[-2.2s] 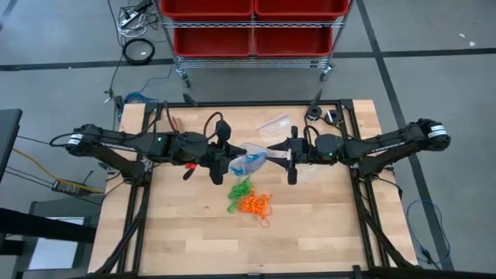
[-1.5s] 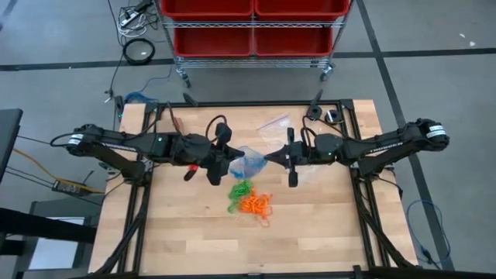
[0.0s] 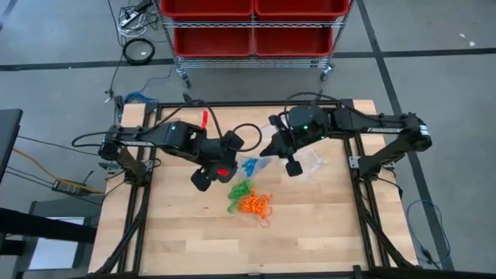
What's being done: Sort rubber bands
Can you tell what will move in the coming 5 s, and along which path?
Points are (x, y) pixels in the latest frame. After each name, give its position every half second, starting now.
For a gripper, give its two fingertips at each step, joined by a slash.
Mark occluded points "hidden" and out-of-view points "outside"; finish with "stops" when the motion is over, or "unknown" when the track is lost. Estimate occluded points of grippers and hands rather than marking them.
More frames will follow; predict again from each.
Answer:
clear zip bag with blue rubber bands: (254, 165) (257, 172) (260, 175) (259, 176) (259, 173) (264, 173) (272, 177) (268, 171) (266, 170) (263, 167) (261, 170)
robot's left gripper: (235, 162)/(228, 170) (228, 152)/(223, 164) (231, 169)/(229, 180) (240, 171)/(240, 182) (242, 173)/(243, 184) (244, 161)/(247, 172) (247, 158)/(250, 170) (247, 166)/(249, 178) (246, 164)/(248, 177) (245, 164)/(247, 170) (244, 172)/(244, 172)
robot's right gripper: (261, 155)/(261, 155) (273, 154)/(273, 153) (284, 177)/(281, 163) (277, 177)/(275, 168) (269, 173)/(269, 172) (270, 163)/(270, 163) (278, 163)/(278, 163) (278, 160)/(278, 160) (276, 159)/(276, 159) (276, 157)/(276, 157) (279, 159)/(279, 159)

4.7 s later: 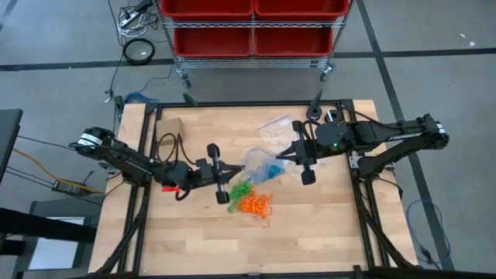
clear zip bag with blue rubber bands: (263, 166) (260, 172) (258, 175) (247, 170) (239, 167) (242, 168) (243, 170) (243, 171) (242, 172) (240, 172) (244, 171)
robot's left gripper: (245, 167)/(245, 168) (240, 174)/(240, 174) (241, 175)/(241, 175) (238, 167)/(238, 167) (236, 162)/(236, 162) (235, 163)/(235, 163) (235, 165)/(235, 165) (235, 166)/(235, 166) (235, 166)/(235, 166) (235, 167)/(235, 167) (233, 159)/(232, 168)
robot's right gripper: (276, 157)/(276, 157) (281, 160)/(281, 160) (281, 164)/(281, 162) (276, 172)/(273, 159) (260, 166)/(260, 152) (263, 161)/(263, 144) (263, 165)/(260, 151) (258, 167)/(255, 156) (259, 166)/(257, 161) (259, 165)/(259, 165) (262, 164)/(262, 164)

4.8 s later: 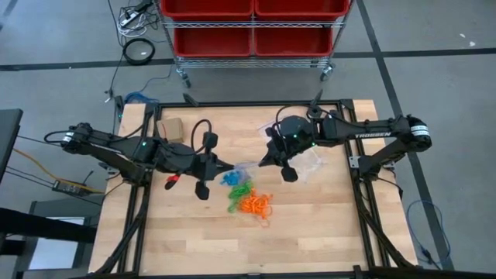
clear zip bag with blue rubber bands: (239, 173) (251, 170) (257, 163) (258, 156) (258, 157) (261, 159) (256, 171) (250, 175) stops
robot's left gripper: (234, 166)/(234, 168) (236, 152)/(237, 168) (235, 155)/(240, 168) (239, 155)/(246, 167) (243, 156)/(249, 167) (246, 161)/(246, 161) (245, 165)/(245, 165) (246, 161)/(246, 161) stops
robot's right gripper: (260, 166)/(260, 166) (264, 159)/(264, 159) (271, 150)/(271, 150) (268, 147)/(268, 147) (268, 147)/(268, 147) (269, 147)/(269, 147) (271, 159)/(270, 155) (257, 169)/(256, 156) (253, 164)/(252, 154) (250, 164)/(249, 161) (252, 165)/(252, 163)

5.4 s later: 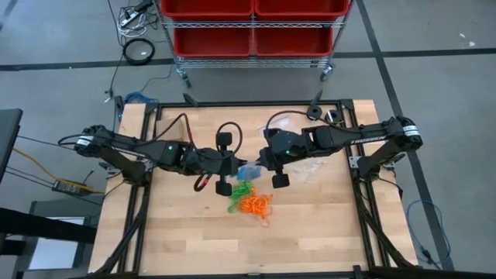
clear zip bag with blue rubber bands: (248, 170) (247, 170) (246, 170) (247, 170) (247, 170) (258, 173) (257, 170) (254, 164) (249, 160) stops
robot's left gripper: (247, 162)/(247, 162) (245, 162)/(245, 162) (245, 161)/(245, 161) (245, 161)/(245, 161) (243, 161)/(243, 162) (236, 149)/(237, 164) (234, 161)/(239, 173) (231, 173)/(236, 184) (236, 168)/(243, 177) (230, 169)/(238, 178) (237, 170)/(240, 175)
robot's right gripper: (257, 164)/(257, 163) (261, 165)/(260, 162) (265, 164)/(265, 164) (267, 163)/(267, 160) (267, 163)/(267, 163) (269, 162)/(269, 162) (269, 160)/(269, 160) (264, 152)/(264, 152) stops

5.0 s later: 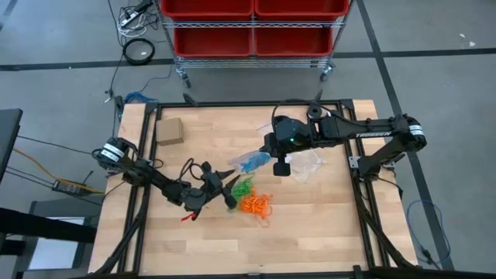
robot's left gripper: (237, 170)/(240, 175) (231, 169)/(231, 169) (230, 161)/(236, 170) (227, 156)/(235, 166) (229, 158)/(233, 164) (232, 162)/(233, 163) (232, 163)/(232, 163) (235, 162)/(235, 162) (235, 165)/(235, 165) (235, 162)/(235, 162) (228, 145)/(231, 160)
robot's right gripper: (261, 150)/(261, 150) (260, 146)/(260, 146) (260, 146)/(260, 146) (261, 147)/(261, 147) (261, 148)/(261, 148) (261, 148)/(261, 148) (262, 154)/(262, 154) (264, 156)/(264, 156) stops

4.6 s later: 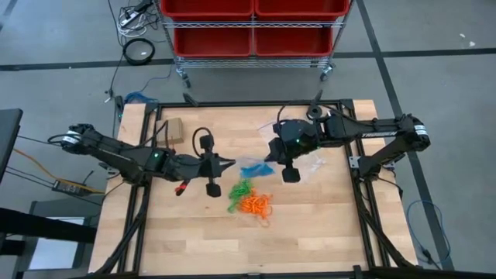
clear zip bag with blue rubber bands: (255, 167) (255, 168) (255, 168) (255, 168) (255, 167) (255, 167) (255, 167) (250, 172) (237, 164) (240, 164) (240, 159)
robot's left gripper: (235, 160)/(235, 162) (226, 147)/(230, 161) (225, 156)/(229, 168) (227, 161)/(230, 173) (230, 160)/(233, 169) (231, 162)/(233, 168) (232, 165)/(232, 165) (237, 167)/(237, 168) (235, 154)/(235, 154) (242, 151)/(242, 151) (239, 149)/(239, 149)
robot's right gripper: (265, 160)/(265, 160) (264, 159)/(264, 159) (263, 159)/(263, 159) (262, 158)/(262, 158) (262, 158)/(262, 158) (260, 157)/(260, 157) (260, 157)/(260, 157) (260, 164)/(258, 152) (252, 165)/(251, 153) (243, 159)/(243, 147) (241, 157)/(241, 147)

